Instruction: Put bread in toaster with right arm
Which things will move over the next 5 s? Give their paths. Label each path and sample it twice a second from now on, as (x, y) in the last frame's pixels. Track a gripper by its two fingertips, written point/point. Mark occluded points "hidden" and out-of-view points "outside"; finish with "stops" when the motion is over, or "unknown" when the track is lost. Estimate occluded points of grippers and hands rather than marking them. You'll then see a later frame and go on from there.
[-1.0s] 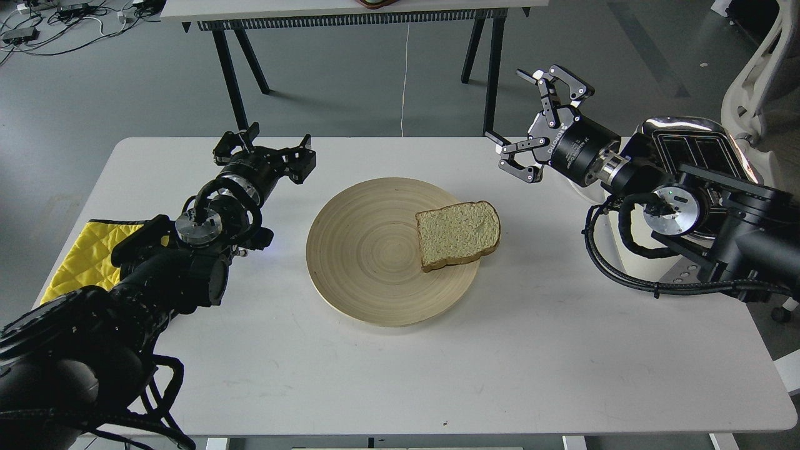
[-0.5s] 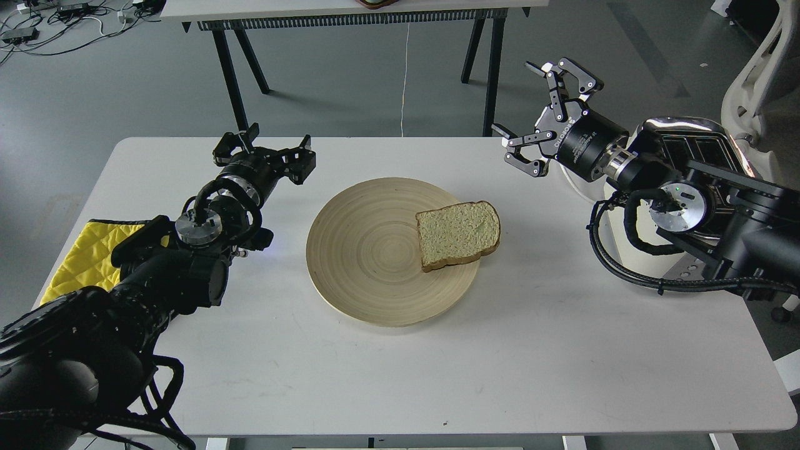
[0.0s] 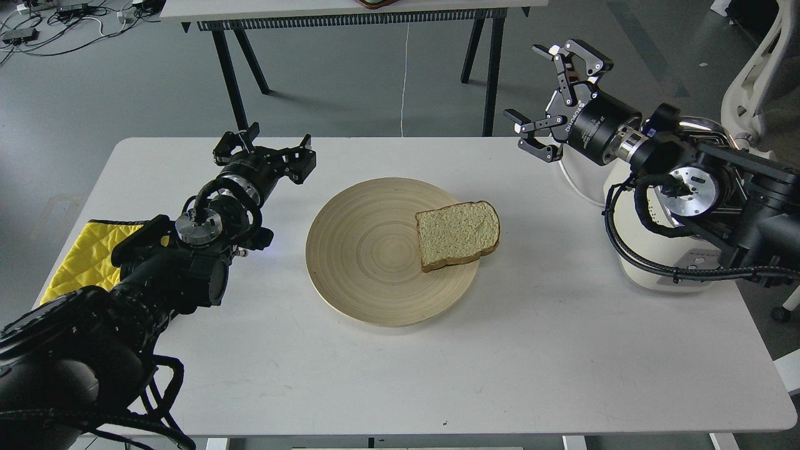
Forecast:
slice of bread: (458, 235) (458, 235) (458, 235) (458, 235) (457, 235) (456, 234) (455, 233) (455, 217) (505, 111) (666, 65) (741, 111)
robot's right gripper: (537, 51)/(512, 109) (531, 102)/(539, 147) (510, 157)/(533, 191) (498, 187)/(522, 215) (487, 197)/(511, 222) (481, 213)/(496, 226) (482, 214)/(490, 222) (476, 201)/(480, 205) (516, 88)/(517, 90) (743, 29)/(744, 31) (790, 86)/(793, 88)

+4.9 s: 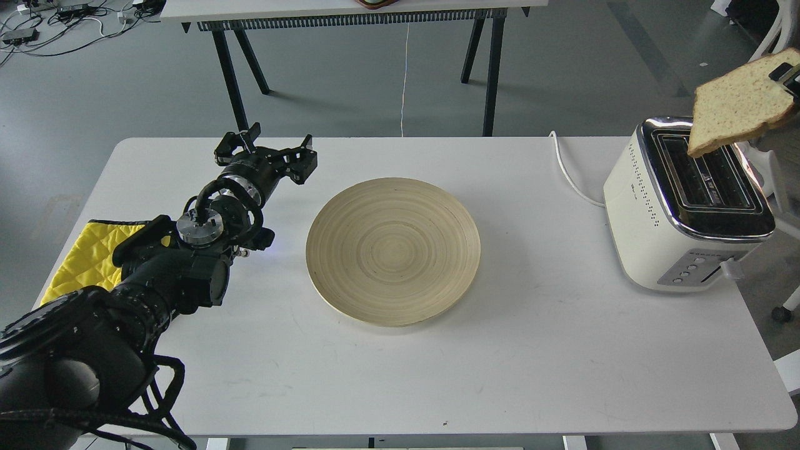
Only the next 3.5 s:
slice of bread: (742, 103) (738, 132) (726, 146) (720, 151) (718, 152) hidden hidden (688, 157)
robot's right gripper: (790, 76)/(792, 78) (775, 101)/(778, 103) (761, 116)/(764, 118) (750, 125)/(754, 128) (728, 123)/(758, 143) (713, 116)/(744, 136) (594, 19)/(602, 76) (520, 79)/(493, 135)

